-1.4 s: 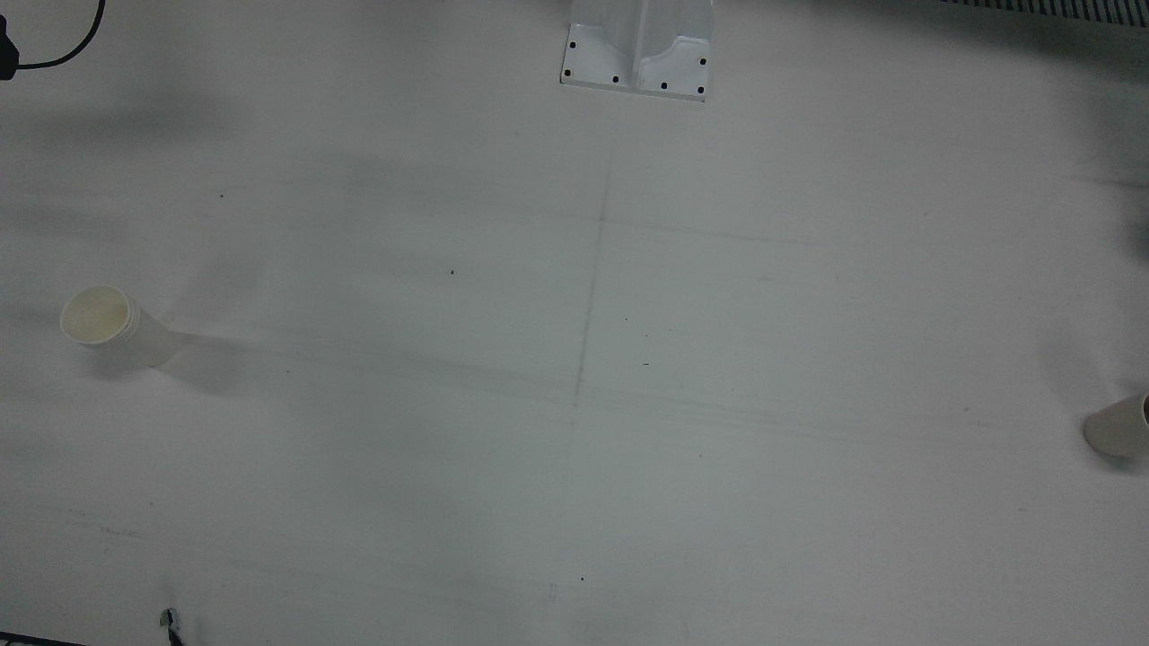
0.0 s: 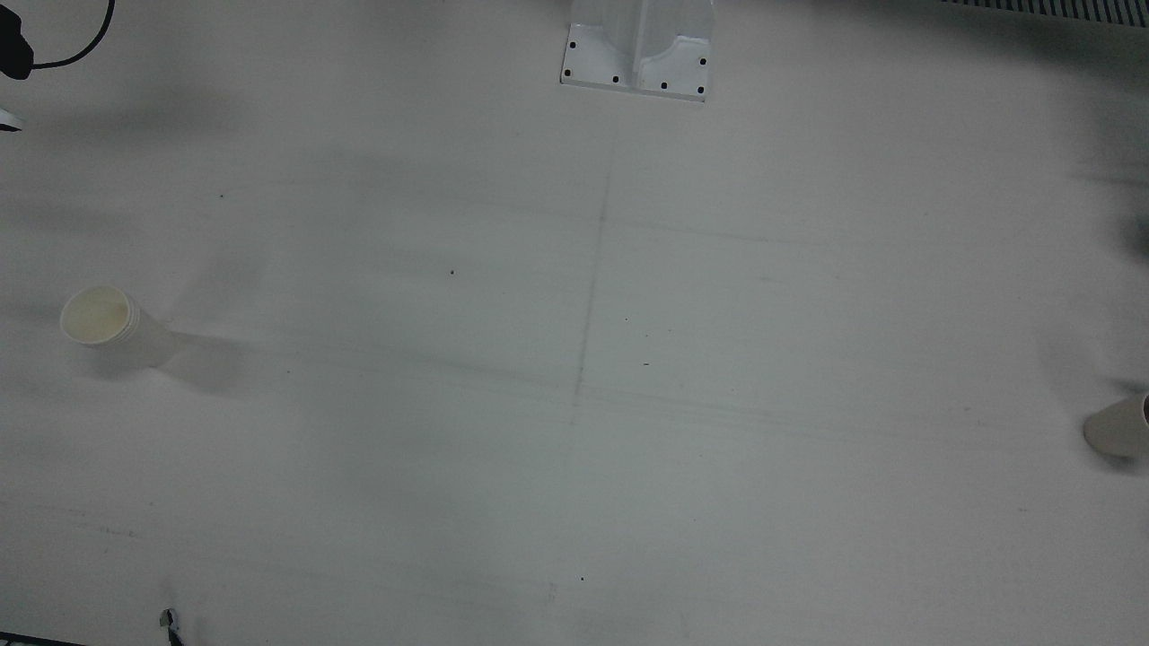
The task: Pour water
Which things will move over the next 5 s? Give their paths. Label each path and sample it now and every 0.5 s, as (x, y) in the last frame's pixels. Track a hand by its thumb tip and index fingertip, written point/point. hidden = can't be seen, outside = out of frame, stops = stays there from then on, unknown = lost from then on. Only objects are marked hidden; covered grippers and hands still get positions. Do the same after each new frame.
left robot hand: (21, 126)/(0, 224) (19, 123)/(0, 222) (17, 120)/(0, 220) (15, 117)/(0, 217) (11, 112)/(0, 213) (7, 107)/(0, 209) (9, 117)/(1, 220) (31, 162)/(7, 269) (52, 208)/(12, 318) (83, 248)/(30, 360) (155, 260)/(112, 364)

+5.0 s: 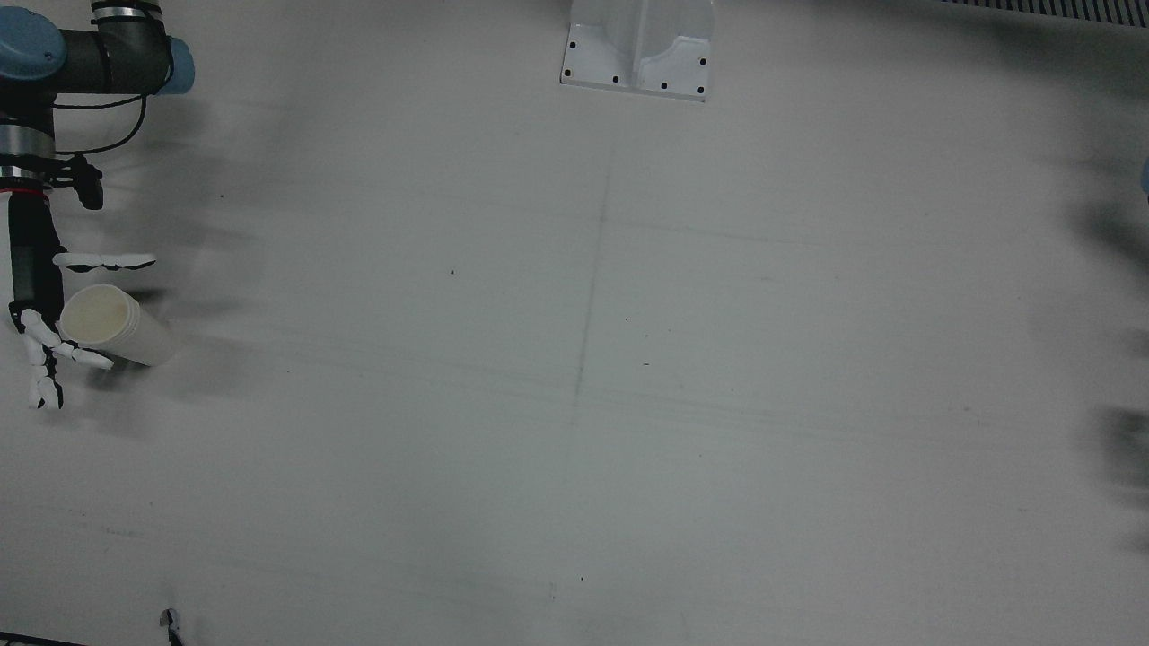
stacked white paper cups: (117, 327) (120, 310) (123, 294) (128, 283) (141, 302) (155, 321) (182, 332) (511, 163) (548, 178) (546, 195) (360, 221)
beige cup: hidden hidden hidden hidden hidden hidden (811, 358) (745, 334) (704, 292) (693, 265) (826, 312)
left robot hand: (156, 260)/(113, 364) (162, 273)/(129, 348) (169, 285)/(144, 332) (178, 301)/(162, 321) (206, 335)/(190, 350) (235, 369)/(217, 378) (272, 396)/(255, 401) (529, 246)/(523, 273) (540, 250)/(551, 277) (520, 256)/(543, 282) (353, 272)/(364, 296)
right robot hand: outside outside outside outside outside outside (798, 311)/(760, 367) (733, 285)/(692, 341) (701, 244)/(654, 296) (696, 219)/(647, 267) (814, 274)/(783, 318)

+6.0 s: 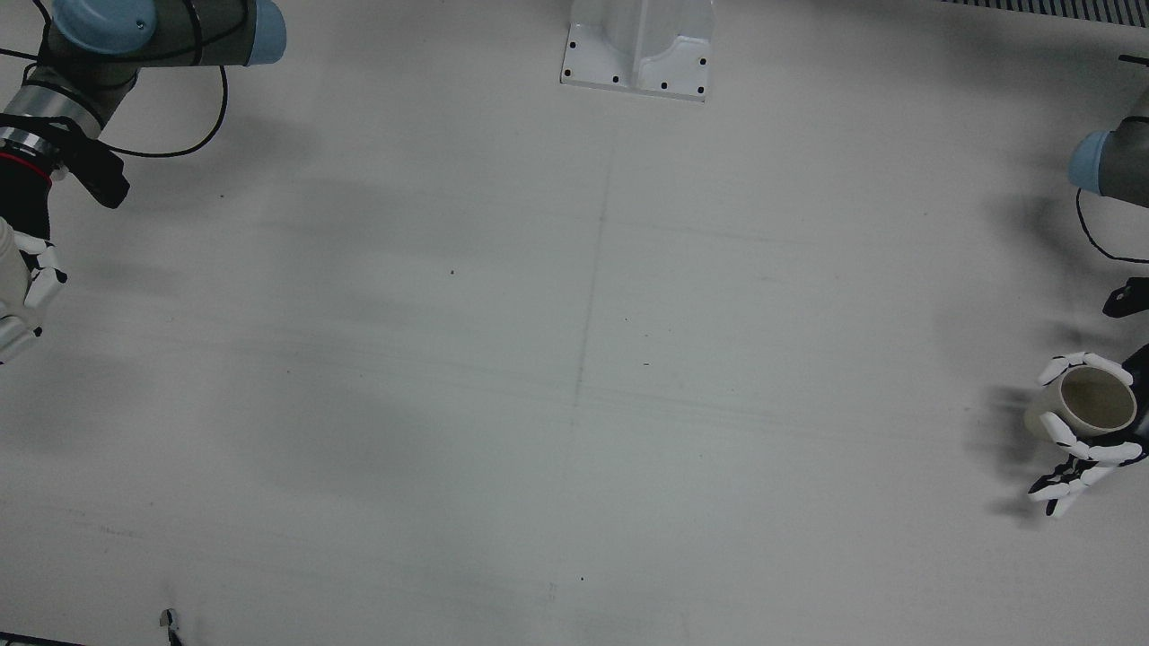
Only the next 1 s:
stacked white paper cups: (2, 273) (12, 304) (21, 334)
beige cup: (1083, 402) (1088, 413) (1093, 425)
left robot hand: (31, 303)/(18, 323) (51, 332)/(35, 348) (71, 360)/(53, 373)
right robot hand: (1041, 379)/(1045, 416) (1047, 379)/(1047, 437) (1053, 379)/(1049, 458)

